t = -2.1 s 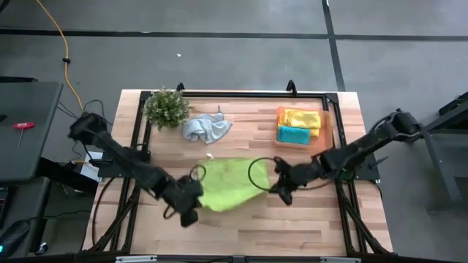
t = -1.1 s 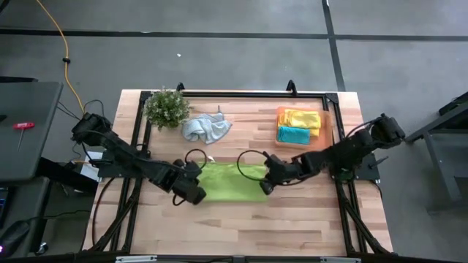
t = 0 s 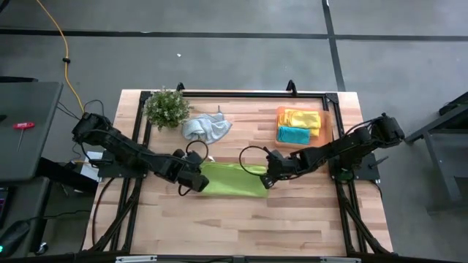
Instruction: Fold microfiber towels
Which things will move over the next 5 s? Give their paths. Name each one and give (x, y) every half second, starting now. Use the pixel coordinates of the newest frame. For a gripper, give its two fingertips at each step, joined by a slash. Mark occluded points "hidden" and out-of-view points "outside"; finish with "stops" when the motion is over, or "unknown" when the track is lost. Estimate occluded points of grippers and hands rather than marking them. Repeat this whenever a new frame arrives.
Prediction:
robot's left gripper: (199, 167)/(200, 168) (197, 161)/(201, 167) (202, 171)/(202, 179) (201, 191)/(200, 198) (201, 191)/(199, 199) (201, 192)/(199, 199) (201, 192)/(200, 199) (200, 192)/(200, 199) (197, 199)/(197, 199) (201, 184)/(201, 184) (198, 177)/(198, 177)
robot's right gripper: (265, 176)/(265, 176) (264, 174)/(269, 171) (264, 179)/(267, 173) (263, 180)/(267, 173) (264, 195)/(263, 186) (266, 201)/(265, 192) (263, 200)/(262, 191) (264, 202)/(264, 196) (265, 201)/(265, 201) (264, 195)/(264, 195) (264, 186)/(264, 186)

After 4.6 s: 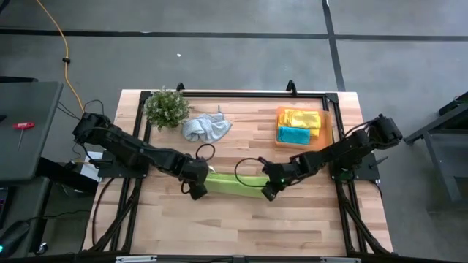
robot's left gripper: (200, 181)/(201, 181) (199, 175)/(199, 176) (199, 171)/(201, 174) (191, 158)/(195, 166) (204, 181)/(204, 190) (203, 169)/(204, 176) (204, 166)/(205, 173) (204, 163)/(205, 170) stops
robot's right gripper: (264, 193)/(264, 193) (264, 186)/(264, 186) (262, 183)/(265, 181) (260, 174)/(265, 169) (272, 198)/(278, 194) (263, 188)/(271, 189) (260, 187)/(267, 188) (267, 187)/(267, 187) (269, 188)/(269, 188) (270, 189)/(270, 189) (276, 191)/(276, 191)

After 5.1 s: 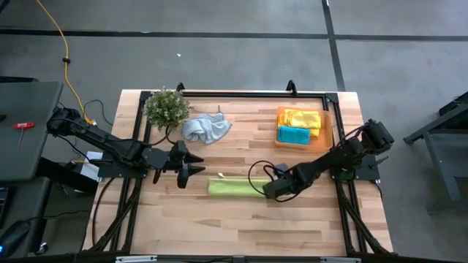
green microfiber towel: (243, 188) (242, 188) (238, 188) (233, 188) stops
robot's left gripper: (204, 161)/(205, 168) (205, 160)/(206, 168) (207, 169)/(209, 176) (209, 177)/(211, 184) (210, 178)/(212, 185) (210, 178)/(212, 184) (211, 178)/(212, 184) (211, 179)/(212, 185) (214, 194)/(212, 202) (224, 196)/(222, 208) (223, 189)/(221, 200)
robot's right gripper: (278, 190)/(278, 190) (275, 189)/(275, 189) (267, 189)/(267, 189) (257, 189)/(257, 189) (240, 183)/(240, 183) (221, 186)/(221, 186) (216, 188)/(218, 187) (232, 183)/(237, 177) (260, 176)/(266, 168) (267, 171)/(271, 162) (267, 171)/(271, 162)

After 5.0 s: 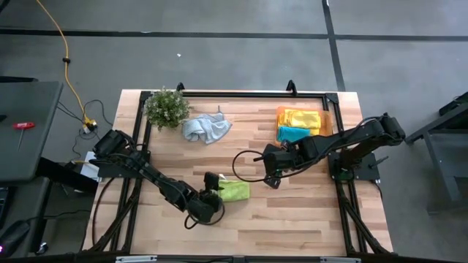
green microfiber towel: (230, 190) (230, 189) (227, 185) (221, 184) (218, 185) (218, 185) (218, 186) (219, 187) (225, 187) (233, 185) (228, 181)
robot's left gripper: (223, 189)/(221, 200) (223, 191)/(222, 192) (218, 179)/(218, 180) (209, 187)/(209, 187) (207, 189)/(205, 192) (204, 191)/(200, 201) (210, 187)/(210, 197) (211, 190)/(212, 191) (220, 188)/(220, 188) (230, 183)/(230, 183) (225, 175)/(225, 175)
robot's right gripper: (267, 171)/(271, 162) (264, 170)/(269, 161) (264, 169)/(269, 161) (264, 168)/(269, 160) (264, 169)/(269, 160) (265, 172)/(270, 163) (253, 178)/(256, 171) stops

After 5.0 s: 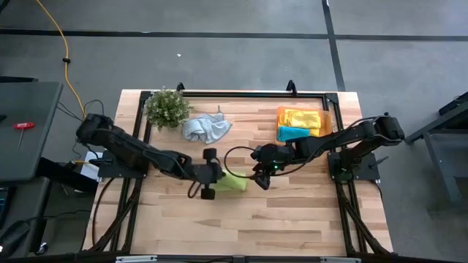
green microfiber towel: (228, 181) (220, 182) stops
robot's left gripper: (225, 175)/(225, 175) (214, 175)/(214, 175) (213, 184)/(213, 184) (212, 174)/(213, 178) (206, 189)/(204, 197) (205, 191)/(205, 195) (200, 182)/(199, 185) (201, 178)/(200, 182) (203, 181)/(202, 184) (206, 181)/(205, 184) (207, 179)/(206, 182)
robot's right gripper: (250, 178)/(253, 171) (246, 179)/(249, 172) (247, 180)/(249, 172) (246, 179)/(249, 172) (245, 178)/(248, 171) (245, 177)/(248, 170) (245, 177)/(248, 170) (244, 177)/(247, 170) (243, 175)/(247, 169) stops

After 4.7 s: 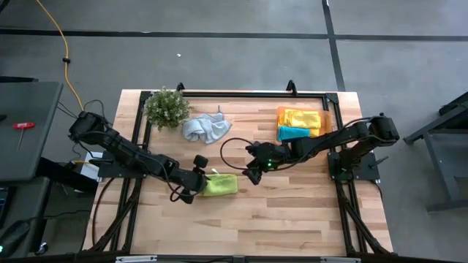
green microfiber towel: (219, 185) (219, 185) (219, 186) (219, 186) (218, 184) (217, 179) (217, 178) (217, 178) (218, 178) (220, 178) (228, 178)
robot's left gripper: (210, 181)/(209, 184) (208, 179)/(207, 182) (209, 176)/(208, 180) (209, 175)/(208, 179) (212, 186)/(212, 190) (211, 172)/(211, 176) (211, 172)/(211, 176) (211, 173)/(211, 176) (211, 172)/(211, 176) (213, 174)/(213, 178) (200, 162)/(200, 166)
robot's right gripper: (243, 173)/(247, 167) (242, 173)/(247, 167) (242, 173)/(247, 167) (242, 172)/(246, 167) (241, 171)/(245, 165) (239, 176)/(242, 171) (230, 172)/(233, 166) (226, 172)/(228, 165) (226, 180)/(228, 173) (230, 177)/(230, 176) (236, 176)/(236, 176)

